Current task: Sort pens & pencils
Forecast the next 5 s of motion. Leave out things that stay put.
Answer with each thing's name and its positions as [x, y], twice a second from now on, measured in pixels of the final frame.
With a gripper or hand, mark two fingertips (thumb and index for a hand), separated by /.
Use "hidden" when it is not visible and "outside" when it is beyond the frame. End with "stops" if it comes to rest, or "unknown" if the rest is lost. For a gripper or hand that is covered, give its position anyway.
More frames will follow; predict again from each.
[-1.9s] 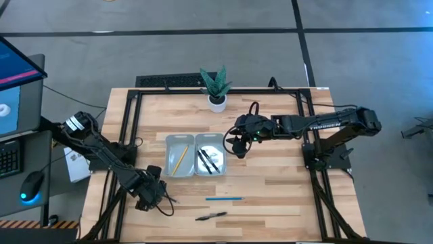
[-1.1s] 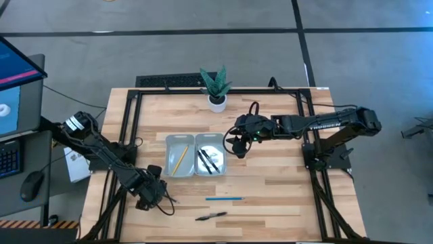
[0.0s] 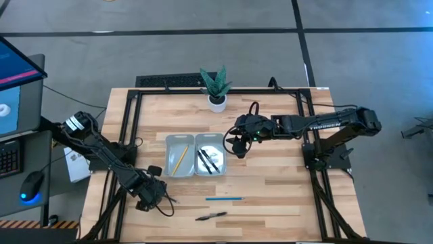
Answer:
gray pencil: [163, 195] [163, 193] [163, 193] [157, 200] [163, 190] [173, 170] [176, 160] [178, 156] [178, 158] [183, 161] [183, 161]
robot's left gripper: [158, 190]/[157, 193] [158, 191]/[157, 191] [157, 192]/[157, 192] [154, 199]/[154, 199] [156, 198]/[156, 198] [172, 169]/[172, 169] [174, 157]/[174, 157] [175, 161]/[176, 161] [176, 163]/[177, 164] [181, 162]/[182, 163] [183, 154]/[183, 155]

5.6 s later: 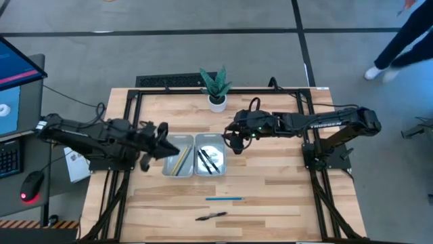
human hand: [408, 8]/[403, 9] [391, 59]/[386, 58] outside outside outside outside outside outside outside outside outside
robot's left gripper: [180, 150]/[179, 152] [171, 188]/[170, 190] [165, 203]/[164, 204] [165, 202]/[164, 204] [166, 199]/[165, 201] [166, 196]/[166, 198] [171, 192]/[171, 194] [172, 191]/[172, 193] [173, 189]/[173, 191] stops
robot's right gripper: [222, 136]/[225, 129] [221, 142]/[224, 135] [220, 152]/[222, 144] [221, 174]/[221, 164] [226, 189]/[224, 179] [219, 203]/[219, 192] [226, 201]/[226, 191] [232, 198]/[232, 188] [232, 203]/[232, 194] [235, 204]/[236, 195] [229, 208]/[230, 199]

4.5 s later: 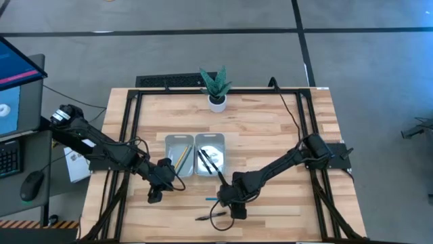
blue pencil: [225, 199] [225, 199] [224, 199] [224, 199] [224, 199] [224, 199] [224, 199] [224, 199] [224, 198] [221, 195] [216, 191]
robot's right gripper: [235, 204]/[236, 195] [229, 208]/[230, 199] [233, 204]/[234, 195] [234, 205]/[235, 196] [233, 204]/[234, 194] [233, 203]/[234, 194] [231, 202]/[232, 193] [232, 200]/[233, 194] [232, 198]/[232, 196] [230, 199]/[230, 197] [224, 194]/[224, 191]

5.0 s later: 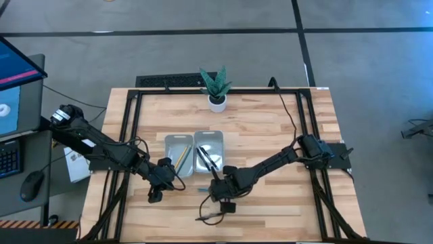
blue pencil: [216, 191] [216, 189] [214, 180] [210, 171] [209, 169] [207, 170] [203, 169] stops
robot's left gripper: [173, 188]/[173, 190] [173, 188]/[172, 189] [173, 188]/[173, 190] [178, 182]/[177, 185] [184, 169]/[182, 179] [185, 167]/[184, 178] [190, 165]/[189, 176] [191, 168]/[190, 173] stops
robot's right gripper: [224, 194]/[224, 191] [224, 191]/[224, 189] [227, 180]/[227, 177] [220, 170]/[220, 167] [220, 169]/[220, 166] [213, 172]/[213, 169] stops

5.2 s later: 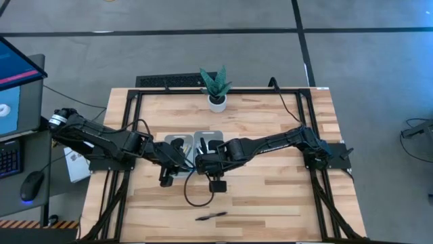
blue pencil: [201, 169] [200, 169] [199, 169] [198, 169] [198, 169] [198, 169] [198, 169] [195, 166] [188, 158] [181, 150] [176, 144]
robot's left gripper: [189, 170]/[189, 171] [189, 169]/[188, 172] [189, 168]/[189, 171] [189, 168]/[188, 170] [188, 170]/[188, 170] [188, 169]/[188, 170] [188, 169]/[188, 169] [188, 169]/[188, 169] [186, 164]/[186, 164] [177, 150]/[177, 150] [170, 151]/[170, 151]
robot's right gripper: [210, 170]/[210, 168] [210, 170]/[210, 167] [208, 170]/[208, 168] [207, 170]/[207, 167] [207, 170]/[207, 167] [207, 170]/[207, 167] [207, 170]/[207, 167] [207, 172]/[207, 165] [213, 163]/[214, 150] [224, 142]/[227, 129] [234, 135]/[238, 122]

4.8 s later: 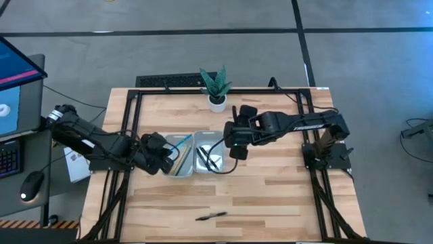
blue pencil: [177, 145] [175, 146] [178, 154] [179, 156] [183, 158] [183, 158] hidden hidden [183, 159] stops
robot's left gripper: [172, 152]/[172, 152] [170, 151]/[170, 151] [173, 159]/[173, 159] [176, 161]/[176, 162] [177, 162]/[178, 163] [182, 153]/[183, 155] [197, 150]/[197, 152] [197, 150]/[197, 152] [196, 155]/[196, 157] [191, 162]/[191, 164] [189, 162]/[189, 164]
robot's right gripper: [233, 136]/[236, 124] [235, 131]/[240, 120] [238, 125]/[244, 114] [236, 125]/[242, 115] [236, 125]/[242, 115] [236, 125]/[242, 115] [235, 132]/[240, 121] [227, 149]/[228, 136] [226, 172]/[223, 157] [218, 194]/[216, 180] [222, 198]/[221, 185]

